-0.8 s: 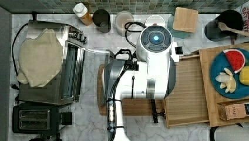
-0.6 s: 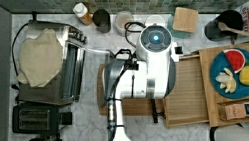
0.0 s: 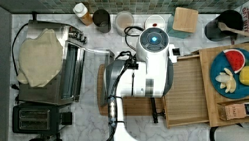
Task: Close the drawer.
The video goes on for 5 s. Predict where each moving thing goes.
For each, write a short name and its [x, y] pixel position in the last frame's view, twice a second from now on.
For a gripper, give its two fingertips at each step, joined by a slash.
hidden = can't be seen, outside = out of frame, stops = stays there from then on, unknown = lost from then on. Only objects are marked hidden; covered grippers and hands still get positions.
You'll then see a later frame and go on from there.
wooden drawer with black handle: [185, 91] [185, 91] [185, 91] [185, 91] [185, 91] [185, 91] [185, 91] [185, 91] [186, 91] [191, 90] [208, 88]
gripper: [148, 70]/[145, 67] [143, 71]/[140, 70] [140, 77]/[136, 77] [140, 77]/[137, 76] [141, 80]/[138, 80] [141, 83]/[138, 83] [141, 88]/[138, 89] [144, 87]/[141, 88] [150, 89]/[147, 90] [155, 90]/[152, 90] [175, 87]/[172, 88]

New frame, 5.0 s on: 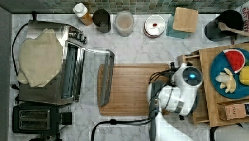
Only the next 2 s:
wooden drawer with black handle: [208, 88] [221, 86] stops
gripper: [175, 87]/[172, 88] [190, 86]/[187, 87] stops

